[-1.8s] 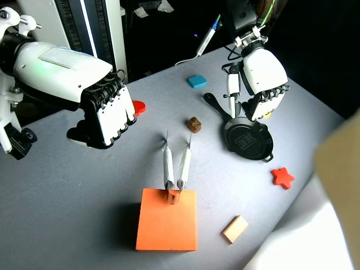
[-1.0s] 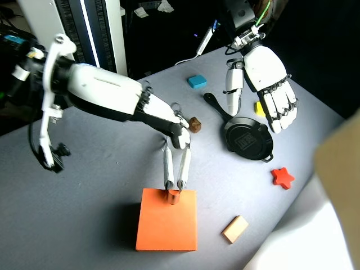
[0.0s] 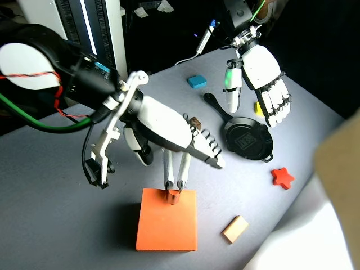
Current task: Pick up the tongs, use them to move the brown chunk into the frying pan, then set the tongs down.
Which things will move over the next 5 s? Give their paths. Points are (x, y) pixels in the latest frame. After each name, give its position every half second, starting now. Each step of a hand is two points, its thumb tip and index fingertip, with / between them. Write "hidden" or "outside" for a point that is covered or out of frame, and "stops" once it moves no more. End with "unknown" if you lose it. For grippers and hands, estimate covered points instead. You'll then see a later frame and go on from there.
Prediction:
white-handled metal tongs: (177, 168) (177, 168) (177, 168) (177, 168) (177, 167) (173, 167) (170, 166) (177, 148) (173, 123) (167, 113) (166, 111)
left robot hand: (147, 161)/(217, 155) (150, 169)/(211, 168) (151, 170)/(208, 172) (153, 172)/(209, 176) (156, 174)/(208, 178) (161, 173)/(199, 177) (166, 172)/(190, 176) (170, 157)/(197, 166) (170, 140)/(199, 143) (167, 129)/(197, 130) (165, 127)/(197, 127)

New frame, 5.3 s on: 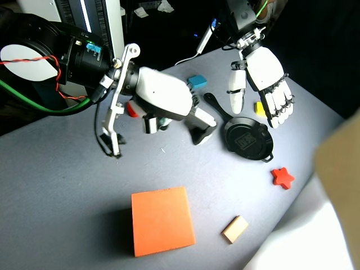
white-handled metal tongs: (166, 110) (157, 106) (161, 115) (168, 115) (168, 113) (169, 116) (170, 121) (170, 124) (172, 125) (173, 126) (175, 127)
left robot hand: (163, 127)/(196, 125) (152, 119)/(186, 121) (153, 121)/(180, 133) (156, 119)/(182, 136) (156, 118)/(181, 135) (157, 122)/(181, 137) (157, 127)/(181, 141) (157, 130)/(180, 144) (160, 132)/(182, 146) (162, 132)/(184, 146) (163, 134)/(183, 146)
right robot hand: (237, 113)/(274, 127) (237, 113)/(275, 127) (242, 113)/(280, 126) stops

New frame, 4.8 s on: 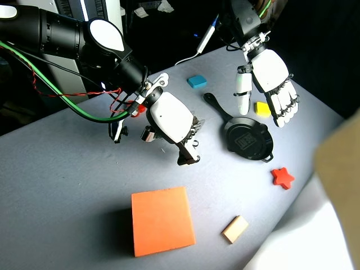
white-handled metal tongs: (174, 127) (175, 127) (175, 128) (175, 128) (176, 129) (176, 129) (175, 135) (172, 138) (168, 140) (166, 142) (169, 138)
left robot hand: (163, 133)/(184, 146) (164, 134)/(180, 146) (165, 136)/(178, 145) (166, 138)/(177, 144) (167, 139)/(178, 144) (169, 139)/(180, 144) (166, 143)/(179, 150) (161, 143)/(175, 154) (157, 144)/(169, 157) (156, 145)/(167, 159) (160, 143)/(172, 156)

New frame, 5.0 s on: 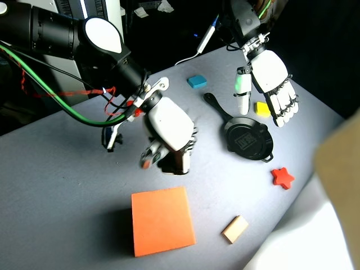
white-handled metal tongs: (169, 138) (173, 135) (172, 127) (161, 125) (163, 124) (166, 124) (170, 124) (172, 125) (173, 127) (172, 123) (172, 121)
left robot hand: (160, 143)/(172, 156) (163, 146)/(175, 154) (164, 142)/(178, 146) (152, 139)/(164, 146) (154, 137)/(168, 146) (156, 136)/(172, 146) (162, 134)/(179, 145) (162, 137)/(175, 145) (162, 139)/(172, 143) (163, 129)/(168, 137) (163, 127)/(165, 132)

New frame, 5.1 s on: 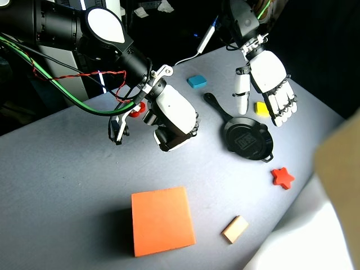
white-handled metal tongs: (172, 120) (176, 118) (187, 117) (216, 122) (233, 131) (235, 135) (238, 136) (241, 133) (217, 133) (190, 138) (179, 141)
left robot hand: (163, 127)/(164, 132) (168, 125)/(169, 130) (180, 125)/(182, 131) (208, 131)/(211, 137) (225, 140)/(230, 147) (228, 144)/(234, 152) (223, 144)/(239, 153) (226, 148)/(245, 151) (206, 150)/(222, 152) (182, 151)/(198, 156) (169, 151)/(191, 158)
right robot hand: (242, 114)/(278, 126) (242, 114)/(278, 126) (243, 114)/(280, 126) (253, 114)/(289, 125) (264, 114)/(299, 122) (267, 114)/(302, 121) (266, 114)/(301, 121) (261, 114)/(297, 123) (251, 114)/(287, 125) (238, 114)/(275, 127) (228, 114)/(265, 130)

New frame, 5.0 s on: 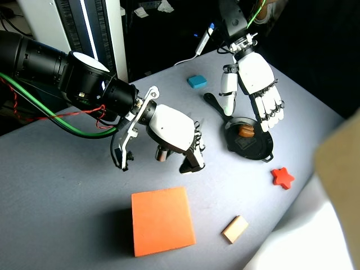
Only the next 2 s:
white-handled metal tongs: (179, 141) (169, 140) (167, 144) (165, 139) (164, 137)
left robot hand: (169, 151)/(191, 158) (153, 148)/(191, 161) (138, 147)/(184, 157) (129, 140)/(170, 150) (105, 134)/(129, 146)
right robot hand: (228, 114)/(265, 130) (228, 114)/(265, 130) (228, 114)/(265, 130) (224, 114)/(261, 133) (214, 111)/(240, 123)

